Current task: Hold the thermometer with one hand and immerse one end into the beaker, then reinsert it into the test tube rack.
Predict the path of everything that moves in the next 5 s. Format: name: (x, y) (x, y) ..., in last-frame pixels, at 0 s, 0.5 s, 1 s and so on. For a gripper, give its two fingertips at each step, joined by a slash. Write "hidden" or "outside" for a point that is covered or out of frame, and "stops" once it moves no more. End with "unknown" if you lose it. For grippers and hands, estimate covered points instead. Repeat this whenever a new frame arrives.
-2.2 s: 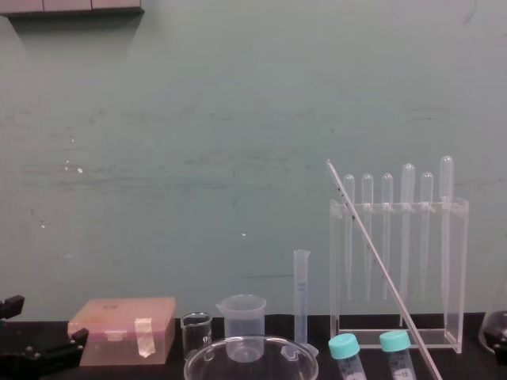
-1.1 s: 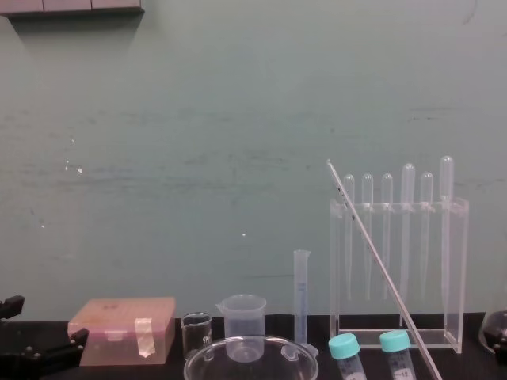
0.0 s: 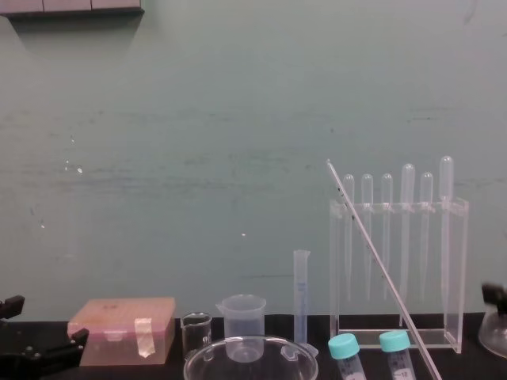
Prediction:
glass thermometer with red bulb: (398, 301) (398, 301) (398, 301) (398, 301) (398, 301) (398, 301) (398, 300) (408, 280) (433, 224) (439, 115) (342, 55)
right black gripper: (501, 303)/(486, 294) (399, 219)/(442, 210) (331, 225)/(373, 216) (316, 231)/(359, 219) (318, 229)/(357, 218) (326, 226)/(351, 220) (335, 223)/(345, 221) (352, 189)/(357, 188) (395, 116)/(399, 117) outside outside

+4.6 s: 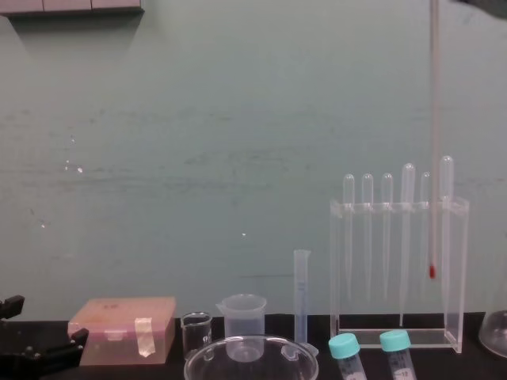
glass thermometer with red bulb: (434, 79) (319, 49) (247, 173) (235, 233) (239, 256) (242, 262) stops
right black gripper: outside outside (205, 32)/(211, 36) (196, 125)/(201, 127) (200, 152)/(206, 153) (202, 159)/(208, 160) stops

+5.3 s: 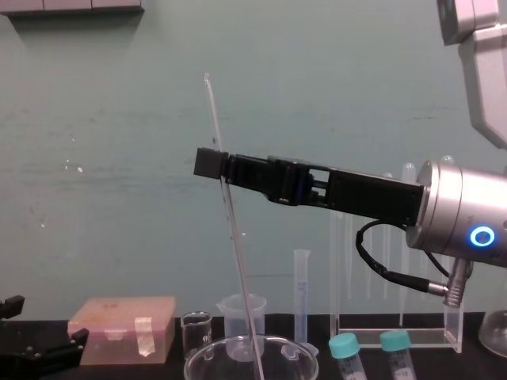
right black gripper: (198, 161)/(204, 162) (199, 164)/(204, 165) (198, 166)/(204, 167) (197, 171)/(203, 171) (196, 173)/(202, 174) stops

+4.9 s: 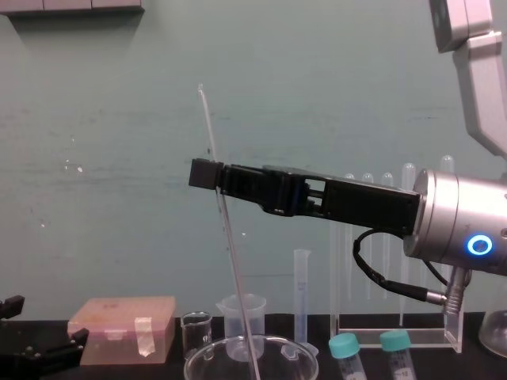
glass thermometer with red bulb: (236, 272) (237, 272) (236, 272) (238, 264) (275, 75) (378, 4) (486, 91) (467, 146) (449, 201) (444, 226) (439, 252)
right black gripper: (193, 173)/(199, 173) (194, 173)/(200, 173) (194, 173)/(199, 173) (195, 157)/(200, 158) outside outside outside outside (421, 91)/(425, 93) (412, 123)/(417, 124) (404, 155)/(409, 155)

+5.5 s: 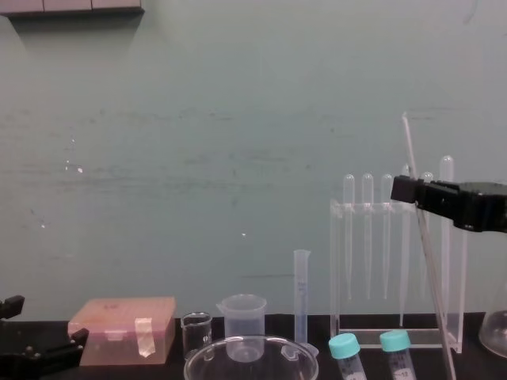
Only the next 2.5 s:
glass thermometer with red bulb: (433, 277) (418, 287) (404, 297) (398, 301) stops
right black gripper: (395, 188)/(400, 187) (387, 189)/(402, 186) (379, 191)/(403, 186) (412, 220)/(429, 212) (470, 268)/(471, 257) (505, 296)/(497, 284)

